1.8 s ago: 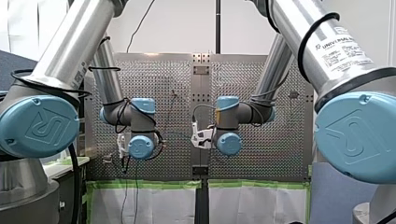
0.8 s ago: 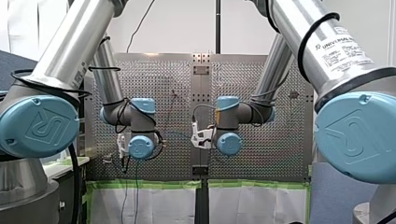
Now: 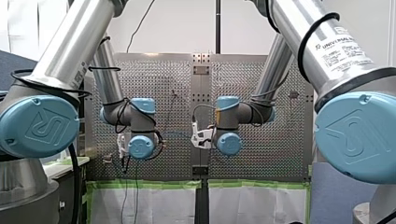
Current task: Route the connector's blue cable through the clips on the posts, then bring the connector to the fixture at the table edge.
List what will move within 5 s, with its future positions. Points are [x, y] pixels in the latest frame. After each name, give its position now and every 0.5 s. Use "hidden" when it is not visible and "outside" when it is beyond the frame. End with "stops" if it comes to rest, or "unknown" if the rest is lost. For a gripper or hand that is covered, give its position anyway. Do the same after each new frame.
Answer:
robot's right gripper: [212, 132] [212, 132] [212, 132] [212, 132] [212, 132] [212, 132] [212, 132] [212, 132] [212, 132] [212, 132] [206, 142]

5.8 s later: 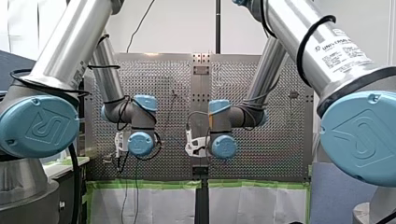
blue cable with connector: [147, 149] [148, 144] [149, 140] [150, 136] [151, 137] [151, 136] [153, 135] [156, 134] [157, 134] stops
robot's left gripper: [153, 139] [153, 128] [151, 114] [152, 99] [150, 100] [147, 96] [151, 98] [153, 95] [156, 97] [156, 93] [156, 93]
robot's right gripper: [207, 145] [206, 125] [209, 108] [215, 96] [219, 98] [222, 100] [224, 98] [227, 98] [230, 97] [234, 97] [237, 94]

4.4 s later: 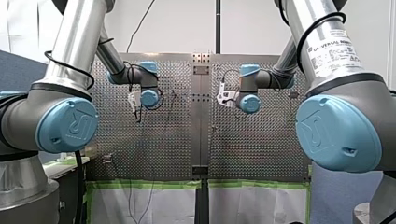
blue cable with connector: [158, 133] [158, 132] [160, 131] [163, 131] [164, 131] [162, 131] [163, 131] [165, 131] [168, 131] [173, 133] [173, 132]
robot's left gripper: [156, 94] [155, 92] [158, 97] [157, 95] [159, 95] [156, 99] [157, 103] [158, 99] [161, 99] [160, 103] [167, 92]
robot's right gripper: [233, 97] [236, 94] [239, 95] [242, 96] [242, 97] [242, 98] stops

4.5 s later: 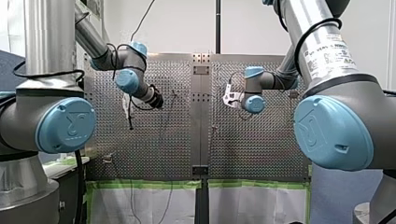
robot's left gripper: [160, 103] [167, 92] [180, 89] [181, 94] [169, 93] [165, 92] [166, 92] [166, 92] [166, 92] [177, 96] [185, 96]

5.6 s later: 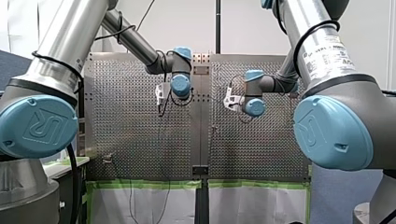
blue cable with connector: [171, 132] [171, 132] [171, 132] [171, 132] [171, 133] [171, 133] [170, 134] [173, 137] [173, 138] [174, 139] [175, 139]
robot's left gripper: [184, 95] [184, 96] [184, 93] [183, 93] [185, 92] [185, 96] [188, 106] [189, 114] [190, 116] [194, 126] [195, 126]
robot's right gripper: [239, 103] [239, 103] [239, 103] [239, 104] [239, 104] [239, 106] [242, 113] [242, 118] [243, 124] [244, 125] [249, 131]

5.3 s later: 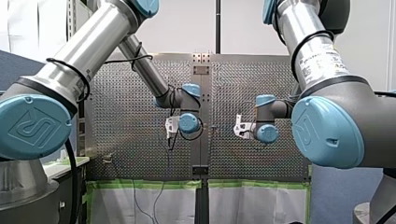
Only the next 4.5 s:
robot's left gripper: [195, 125] [197, 129] [197, 129] [200, 128] [199, 126] [200, 129] [201, 131] [200, 127] [202, 129] [201, 134]

